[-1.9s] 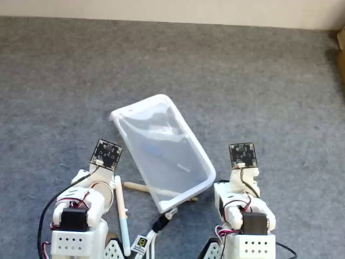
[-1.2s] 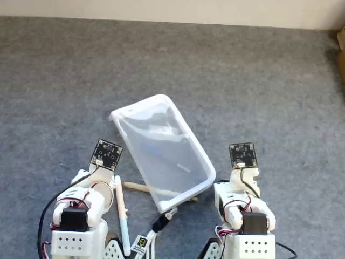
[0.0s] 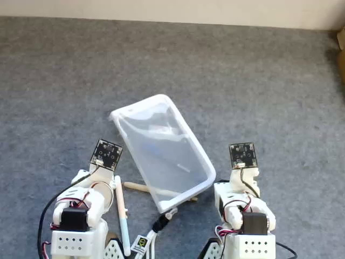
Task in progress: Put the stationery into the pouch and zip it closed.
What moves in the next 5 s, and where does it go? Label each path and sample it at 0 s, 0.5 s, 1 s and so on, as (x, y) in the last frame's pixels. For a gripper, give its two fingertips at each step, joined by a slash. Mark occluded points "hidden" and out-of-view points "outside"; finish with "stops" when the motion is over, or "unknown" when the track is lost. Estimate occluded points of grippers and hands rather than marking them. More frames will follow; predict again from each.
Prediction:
translucent white zipper pouch: (162, 151) (162, 151) (162, 151) (162, 151) (162, 151) (162, 151) (162, 151) (162, 151) (160, 146) (155, 132) (153, 126)
left gripper: (101, 171)/(104, 172) (101, 171)/(104, 172) (101, 171)/(104, 172) (101, 172)/(104, 173) (95, 173)/(100, 174) (93, 174)/(97, 175) (92, 174)/(97, 175) (92, 174)/(96, 175) (91, 174)/(96, 175) (90, 174)/(95, 175) (89, 173)/(95, 174)
right gripper: (231, 181)/(236, 180) (231, 181)/(236, 180) (231, 181)/(236, 180) (231, 181)/(236, 180) (229, 179)/(235, 178) (226, 177)/(232, 177) (223, 176)/(228, 175) (207, 184)/(212, 182) (190, 187)/(195, 184) (187, 172)/(192, 170) (187, 166)/(192, 164)

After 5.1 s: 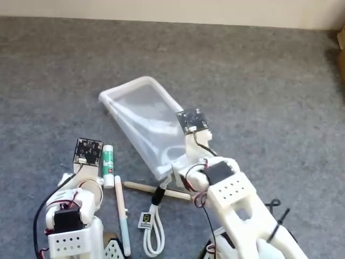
translucent white zipper pouch: (153, 126) (153, 126) (153, 126) (153, 126) (151, 126) (150, 127) (148, 126) (147, 124) (146, 122) (147, 120) (146, 119)
left gripper: (89, 172)/(95, 173) (88, 165)/(96, 166) (88, 165)/(96, 166) (88, 165)/(96, 166) (88, 164)/(96, 165) (88, 163)/(96, 164) (81, 155)/(94, 154) (83, 148)/(107, 147) (92, 146)/(126, 148) (101, 151)/(135, 156) (106, 150)/(134, 158)
right gripper: (188, 166)/(192, 163) (170, 181)/(176, 178) (162, 198)/(174, 191) (154, 196)/(167, 190) (151, 190)/(161, 185) (147, 184)/(155, 180) (143, 178)/(149, 174) (140, 169)/(146, 165) (140, 161)/(145, 158) stops

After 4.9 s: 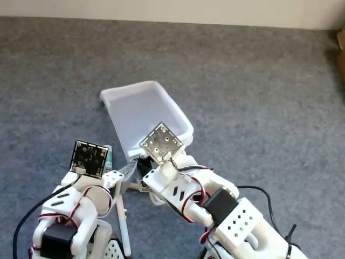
translucent white zipper pouch: (147, 121) (144, 114) (142, 109) (148, 111) (161, 110) (165, 108) (166, 108) (161, 109) (153, 113) (151, 116) (144, 118)
left gripper: (105, 151)/(137, 159) (108, 147)/(124, 152) (110, 145)/(113, 146) (108, 144)/(111, 146) (96, 145)/(100, 146) (95, 145)/(100, 146) (94, 144)/(102, 146) (95, 139)/(115, 146) (100, 146)/(134, 151) (100, 141)/(136, 146) (101, 141)/(119, 144)
right gripper: (139, 160)/(145, 157) (140, 163)/(146, 159) (142, 164)/(148, 160) (158, 156)/(164, 153) (174, 148)/(180, 145) (180, 146)/(186, 143) (183, 145)/(189, 142) (171, 150)/(177, 146) (153, 154)/(159, 149) (146, 161)/(152, 157) (156, 157)/(162, 153)

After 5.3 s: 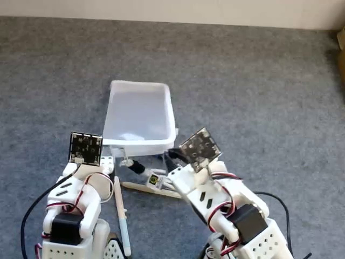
left gripper: (102, 142)/(107, 144) (102, 142)/(107, 144) (102, 142)/(107, 144) (102, 142)/(107, 144) (102, 142)/(107, 144) (103, 142)/(107, 144) (104, 142)/(108, 144) (106, 142)/(111, 144) (105, 142)/(112, 144) (102, 142)/(114, 144) (101, 141)/(105, 143)
right gripper: (164, 153)/(169, 149) (152, 172)/(166, 159) (140, 175)/(155, 157) (132, 175)/(145, 159) (133, 172)/(138, 165) (138, 168)/(144, 163) (153, 162)/(158, 157) (175, 155)/(182, 150) (187, 151)/(194, 146) (175, 154)/(183, 148) (175, 158)/(186, 153)

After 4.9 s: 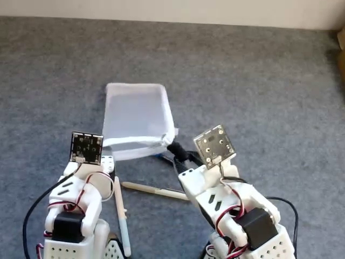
translucent white zipper pouch: (138, 121) (135, 125) (116, 120) (109, 124) (101, 128) (101, 129) (100, 129) (93, 129) stops
left gripper: (102, 141)/(107, 143) (93, 139)/(98, 141) (74, 135)/(78, 137) (66, 133)/(70, 135) (58, 132)/(62, 133) (58, 133)/(62, 134) (58, 134)/(62, 134) (51, 136)/(55, 136) (49, 137)/(53, 137) stops
right gripper: (174, 157)/(187, 151) (180, 163)/(184, 161) (179, 163)/(184, 162) (177, 169)/(182, 167) (175, 174)/(180, 172) (172, 175)/(181, 170) (170, 175)/(181, 168) (157, 164)/(171, 153) (152, 157)/(165, 145) (153, 154)/(162, 146) (158, 151)/(165, 145)

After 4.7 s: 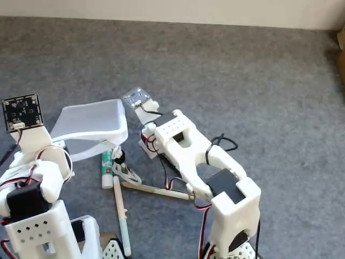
blue and black marker: (174, 164) (179, 164) (176, 168) (170, 172) (162, 173) (144, 162) (126, 152) (113, 135) (91, 137) (84, 143) (86, 147)
right gripper: (154, 153)/(161, 147) (161, 150)/(168, 145) (158, 149)/(166, 144) (153, 148)/(162, 144) (145, 146)/(156, 142) (129, 137)/(142, 132) (112, 128)/(128, 122) (107, 120)/(125, 110) (83, 126)/(100, 115) (74, 137)/(87, 125) (75, 146)/(85, 133)

